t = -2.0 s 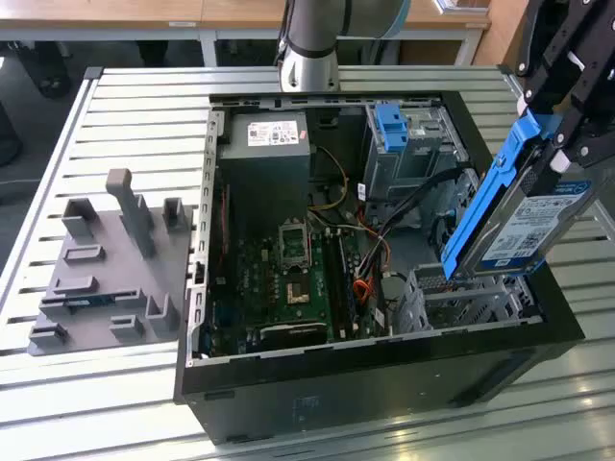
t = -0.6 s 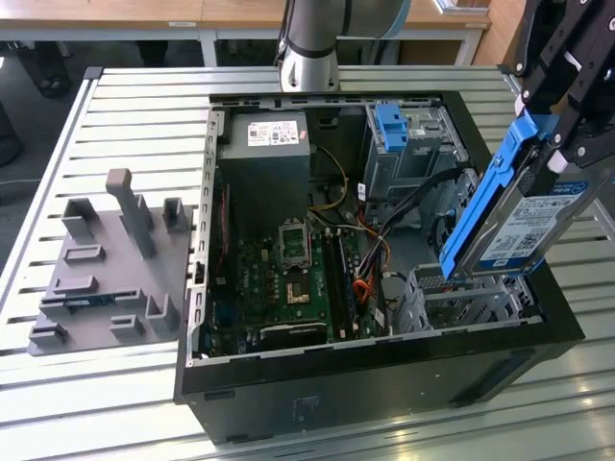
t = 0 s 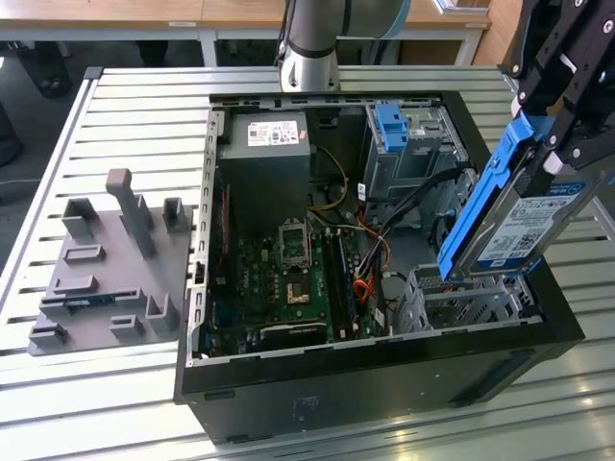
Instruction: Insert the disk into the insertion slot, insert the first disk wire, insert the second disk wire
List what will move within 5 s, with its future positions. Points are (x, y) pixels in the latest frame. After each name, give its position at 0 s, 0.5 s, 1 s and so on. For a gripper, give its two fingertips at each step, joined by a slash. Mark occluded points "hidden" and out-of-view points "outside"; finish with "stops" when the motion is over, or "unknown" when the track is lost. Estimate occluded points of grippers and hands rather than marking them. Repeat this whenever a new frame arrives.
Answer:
hard disk in blue caddy: (524, 209) (522, 211) (518, 212) (513, 213) (509, 215) (506, 217) (505, 218) (504, 219) stops
gripper: (510, 147)/(528, 170) (508, 150)/(526, 173) (502, 153)/(520, 176) (498, 154)/(515, 177) (495, 157)/(512, 180) (492, 160)/(509, 183) (491, 162)/(508, 184) (490, 163)/(506, 185) (489, 163)/(506, 186) stops

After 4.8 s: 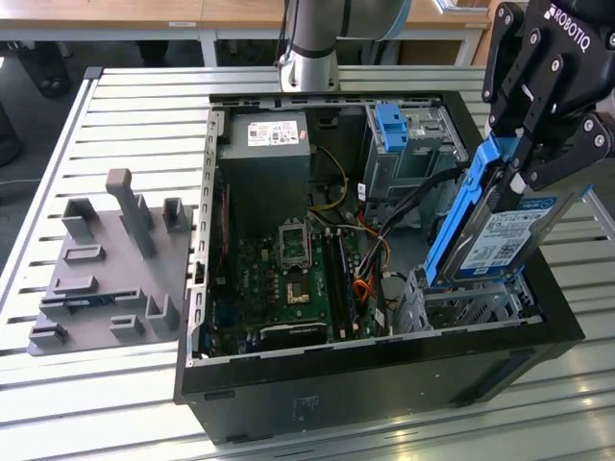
hard disk in blue caddy: (501, 222) (499, 223) (497, 223) (496, 224) (494, 225) (493, 226) (491, 228) (489, 229) (487, 230) (485, 233) (484, 236)
gripper: (487, 166)/(503, 188) (485, 167)/(501, 190) (483, 169)/(499, 191) (481, 170)/(497, 192) (479, 170)/(495, 192) (478, 172)/(493, 194) (477, 174)/(492, 196) (475, 176)/(490, 197) (474, 178)/(489, 200) (472, 182)/(487, 203) (471, 185)/(485, 206)

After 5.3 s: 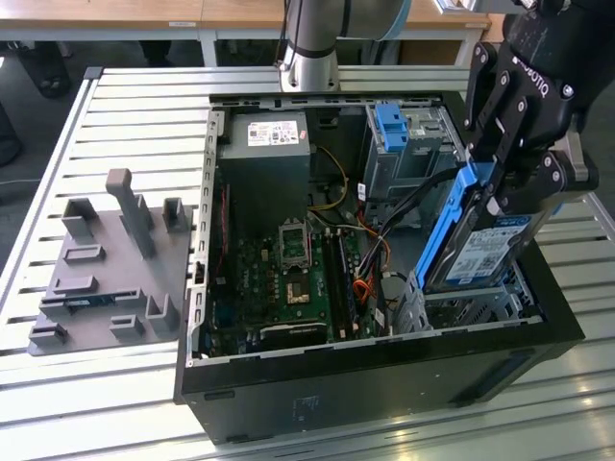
hard disk in blue caddy: (483, 237) (482, 239) (481, 241) (480, 242) (479, 244) (477, 246) (476, 249) (474, 251) (472, 254) (471, 257) (469, 259)
gripper: (470, 186)/(484, 208) (468, 189)/(483, 210) (468, 191)/(482, 212) (467, 192)/(481, 213) (466, 194)/(480, 215) (465, 197)/(479, 218) (464, 199)/(478, 220) (463, 202)/(477, 223) (462, 206)/(475, 226) (461, 208)/(474, 229) (460, 210)/(473, 231)

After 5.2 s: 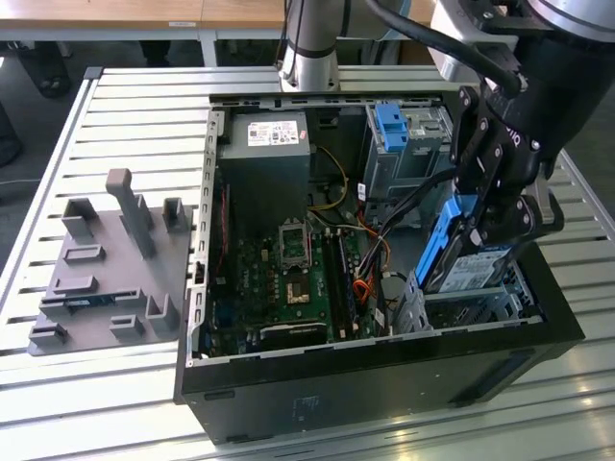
hard disk in blue caddy: (469, 259) (468, 261) (466, 263) (465, 265) (464, 267) (463, 269) (461, 271) (460, 272) (458, 276) (455, 281) (448, 297)
gripper: (459, 211)/(472, 232) (458, 214)/(471, 234) (457, 216)/(470, 237) (457, 218)/(469, 239) (456, 221)/(468, 241) (455, 223)/(467, 243) (454, 225)/(466, 245) (453, 227)/(465, 247) (452, 229)/(464, 250) (451, 231)/(464, 252) (449, 229)/(465, 255)

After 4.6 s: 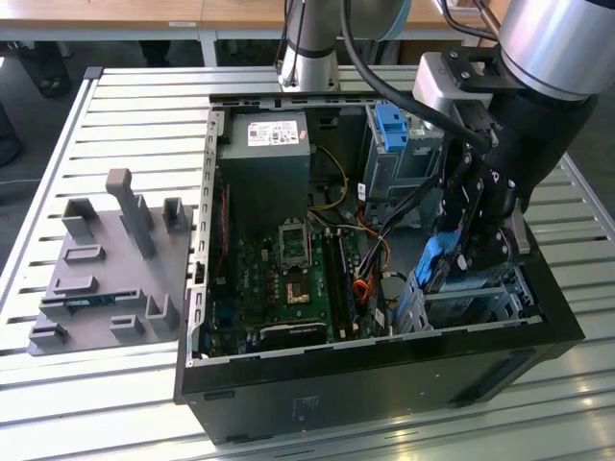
hard disk in blue caddy: (455, 282) (446, 301) stops
gripper: (450, 229)/(465, 254) (449, 229)/(465, 255) (452, 239)/(459, 250) (454, 246)/(455, 247) (454, 247)/(455, 248) (456, 247)/(456, 248) (457, 247)/(457, 247) (462, 245)/(462, 246) (469, 243)/(469, 244) (479, 241)/(479, 241) (482, 239)/(482, 239)

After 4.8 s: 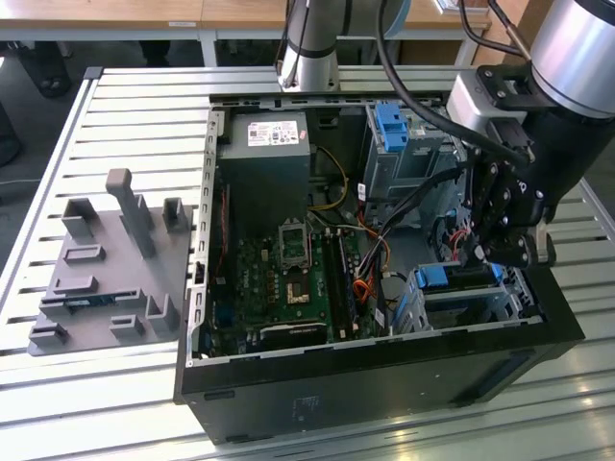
gripper: (481, 240)/(481, 240) (483, 236)/(483, 237) (485, 232)/(485, 232) (484, 231)/(485, 231) (485, 230)/(486, 230) (491, 226)/(491, 226) (491, 224)/(492, 224) (487, 216)/(495, 230) (486, 215)/(494, 229) (485, 212)/(493, 226) (488, 209)/(495, 223)

